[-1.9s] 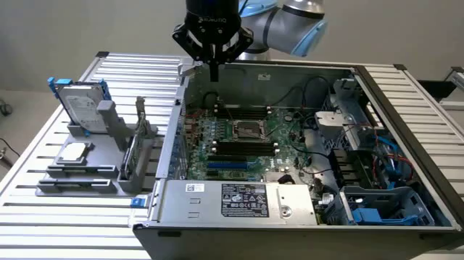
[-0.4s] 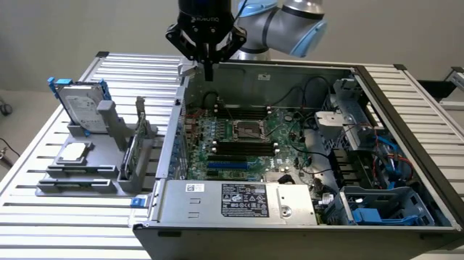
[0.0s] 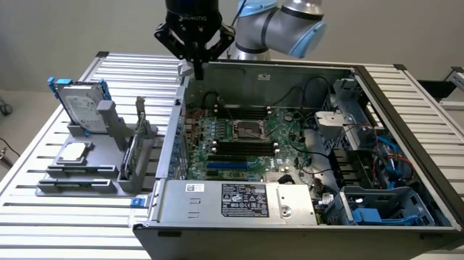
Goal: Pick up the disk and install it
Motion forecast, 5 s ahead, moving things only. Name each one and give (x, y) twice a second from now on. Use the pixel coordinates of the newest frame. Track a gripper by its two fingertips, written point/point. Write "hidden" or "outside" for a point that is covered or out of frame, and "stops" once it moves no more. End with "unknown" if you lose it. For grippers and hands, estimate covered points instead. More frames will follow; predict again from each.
gripper: (202, 77)/(202, 77) (190, 75)/(190, 75) (178, 74)/(178, 74) (166, 72)/(166, 72) (155, 71)/(154, 71) (143, 69)/(143, 69) (132, 68)/(132, 68) (119, 67)/(118, 67) (108, 67)/(107, 67) (97, 67)/(97, 67) (87, 67)/(87, 67)

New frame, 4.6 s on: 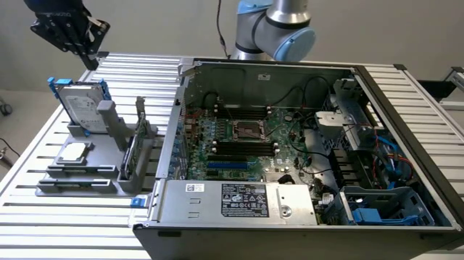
gripper: (95, 67)/(95, 67) (86, 67)/(85, 67) (76, 66)/(76, 66) (69, 64)/(69, 64) (67, 61)/(66, 61) (66, 61)/(66, 61) (66, 62)/(65, 62) (64, 63)/(64, 63) (63, 64)/(63, 64) stops

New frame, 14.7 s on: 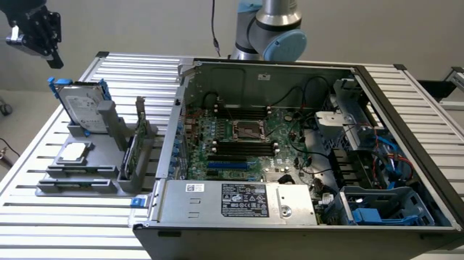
gripper: (57, 66)/(57, 66) (59, 66)/(59, 67) (58, 68)/(58, 69) (57, 70)/(57, 70) (59, 69)/(56, 74) (61, 67)/(55, 77) (64, 68)/(55, 82) (66, 71)/(57, 85) (67, 75)/(60, 89) (69, 78)/(62, 92) (70, 81)/(62, 95)

